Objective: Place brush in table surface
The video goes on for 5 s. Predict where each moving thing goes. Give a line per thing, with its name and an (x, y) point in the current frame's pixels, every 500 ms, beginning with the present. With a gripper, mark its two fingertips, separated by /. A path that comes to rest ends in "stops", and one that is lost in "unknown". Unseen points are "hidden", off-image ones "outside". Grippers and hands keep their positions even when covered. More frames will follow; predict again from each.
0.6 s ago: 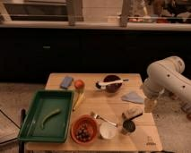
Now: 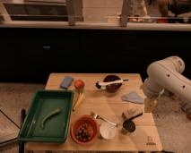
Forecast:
robot's right gripper: (147, 110)/(142, 89) (147, 110)/(142, 89) (146, 110)/(141, 89) (137, 104)/(132, 84) (133, 99)/(127, 81) (129, 97)/(124, 78) (127, 95)/(122, 77) (125, 93)/(120, 76) (123, 92)/(118, 75) (121, 91)/(116, 74) (120, 90)/(115, 74)

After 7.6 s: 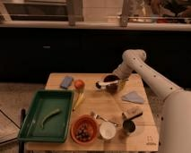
white dish brush with black bristles: (110, 83) (110, 83) (110, 83) (110, 83) (110, 83) (110, 83) (110, 83) (110, 83) (111, 82) (111, 80) (109, 77)
robot's right gripper: (118, 90)/(113, 75) (118, 89)/(113, 73) (117, 88)/(112, 71) (115, 87)/(111, 70) (114, 86)/(111, 69) (114, 86)/(111, 70) (113, 87)/(110, 71) (113, 85)/(110, 73) (114, 82)/(114, 79) (115, 80)/(115, 79) (114, 76)/(113, 75)

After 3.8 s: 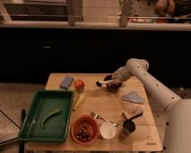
white dish brush with black bristles: (110, 82) (112, 81) (110, 78) (108, 76) (108, 83) (106, 87) (105, 91) (106, 94) (106, 96) (107, 97) (109, 98)
robot's right gripper: (113, 83)/(112, 77) (115, 81)/(115, 80) (114, 78)/(114, 77) (113, 75)/(112, 74) (113, 82)/(112, 81) (111, 86)/(110, 84) (109, 89)/(109, 88) (109, 92)/(109, 91) (110, 94)/(110, 93) (111, 95)/(111, 94) (112, 96)/(111, 94)

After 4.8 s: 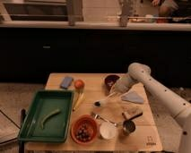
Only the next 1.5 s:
white dish brush with black bristles: (108, 97) (109, 99) (110, 102) (111, 105)
robot's right gripper: (112, 95)/(111, 94) (113, 99)/(111, 93) (115, 101)/(111, 93) (118, 105)/(111, 91)

